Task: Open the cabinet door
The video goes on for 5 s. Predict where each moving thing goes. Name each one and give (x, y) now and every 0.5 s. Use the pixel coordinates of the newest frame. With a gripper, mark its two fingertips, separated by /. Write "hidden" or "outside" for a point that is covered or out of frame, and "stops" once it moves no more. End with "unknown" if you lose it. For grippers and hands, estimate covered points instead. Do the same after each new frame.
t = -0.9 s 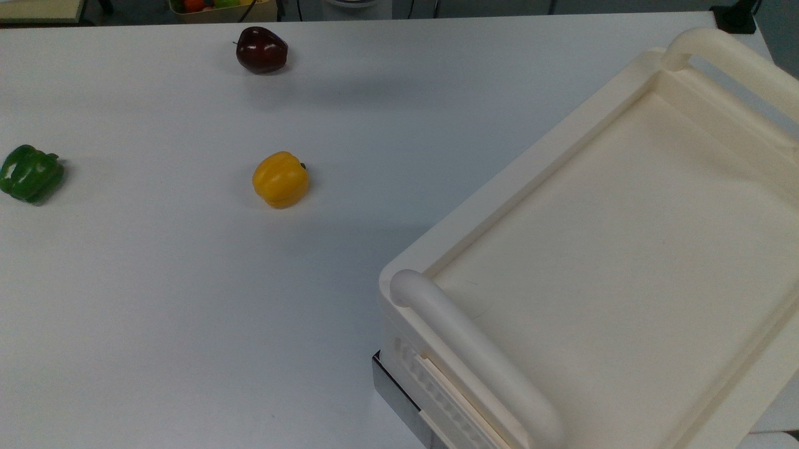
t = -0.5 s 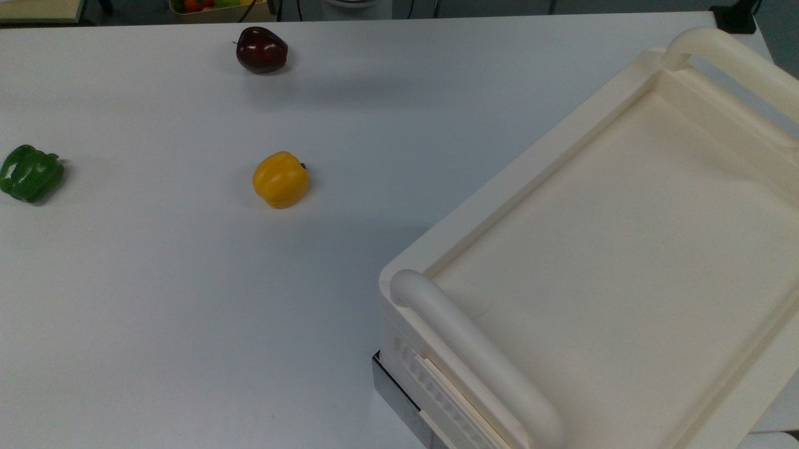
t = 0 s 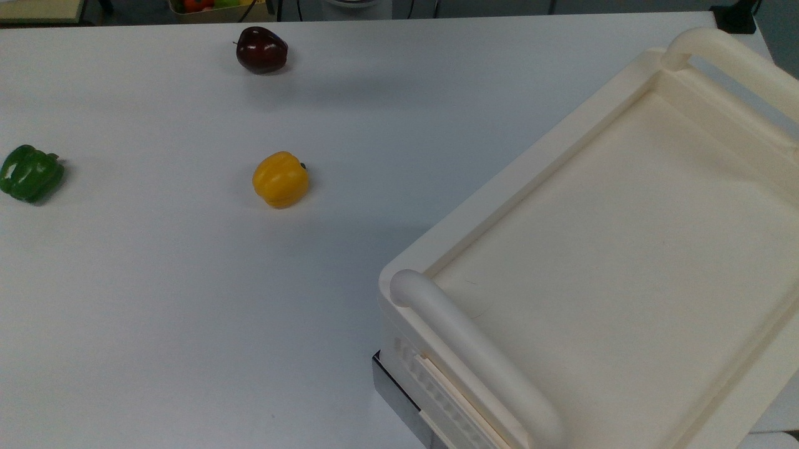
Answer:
gripper: (206, 2)/(273, 12) (205, 2)/(272, 12) (203, 1)/(270, 11) (215, 7)/(282, 10) (214, 27)/(283, 23) (271, 39)/(345, 18) (339, 88)/(415, 59) (414, 110)/(488, 75) (503, 114)/(572, 75) (549, 136)/(603, 104) (564, 149)/(599, 130)

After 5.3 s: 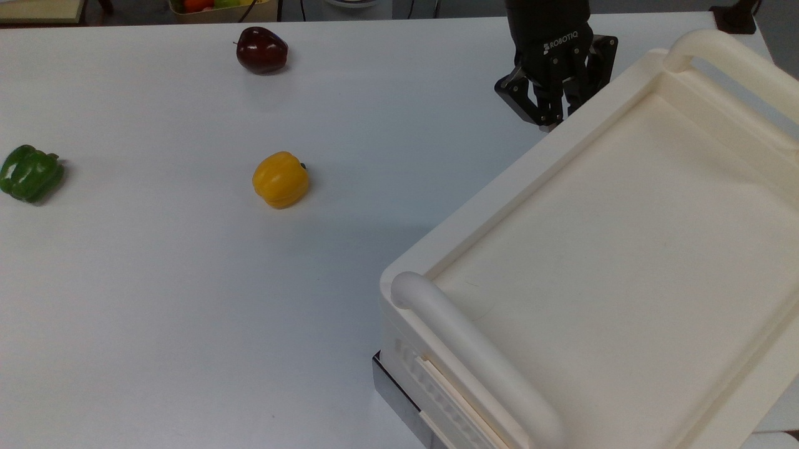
white cabinet door with copper handle: hidden hidden hidden hidden (453, 168) (372, 169) (320, 191) (293, 213) (284, 221) (287, 219) (290, 216)
gripper: (569, 152)/(586, 143) (569, 152)/(580, 147) (569, 152)/(579, 147) (563, 149)/(574, 143) (454, 115)/(470, 108) (301, 95)/(362, 82) (241, 75)/(312, 79) (219, 51)/(289, 59) (217, 34)/(286, 41) (208, 16)/(277, 23) (209, 16)/(278, 23)

